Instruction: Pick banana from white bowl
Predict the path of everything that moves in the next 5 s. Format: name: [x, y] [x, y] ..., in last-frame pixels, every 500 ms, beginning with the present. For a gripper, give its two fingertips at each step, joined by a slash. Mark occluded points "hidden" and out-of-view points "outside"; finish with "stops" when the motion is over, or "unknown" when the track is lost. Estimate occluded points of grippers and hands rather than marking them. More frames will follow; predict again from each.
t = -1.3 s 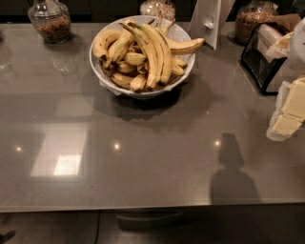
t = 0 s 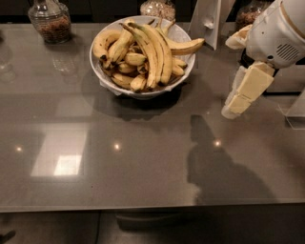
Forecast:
robot gripper: [228, 114]/[228, 43] [212, 97]/[209, 27] [204, 85]/[199, 13] [201, 77]/[194, 4] [194, 68]/[185, 3] [185, 58]/[176, 10] [178, 53]/[172, 28] [180, 59]/[176, 32] [182, 61]/[179, 36] [183, 59]/[181, 38] [184, 55]/[182, 37]

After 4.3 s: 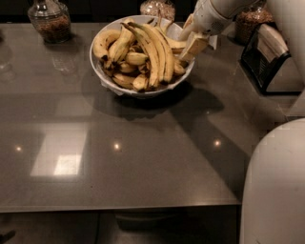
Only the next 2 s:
yellow banana: [178, 43] [178, 42] [178, 41] [182, 35] [189, 29]
robot gripper: [183, 61]/[181, 38] [184, 56]/[181, 37] [185, 52]/[182, 36] [191, 47]/[190, 32] [198, 42]/[198, 29]

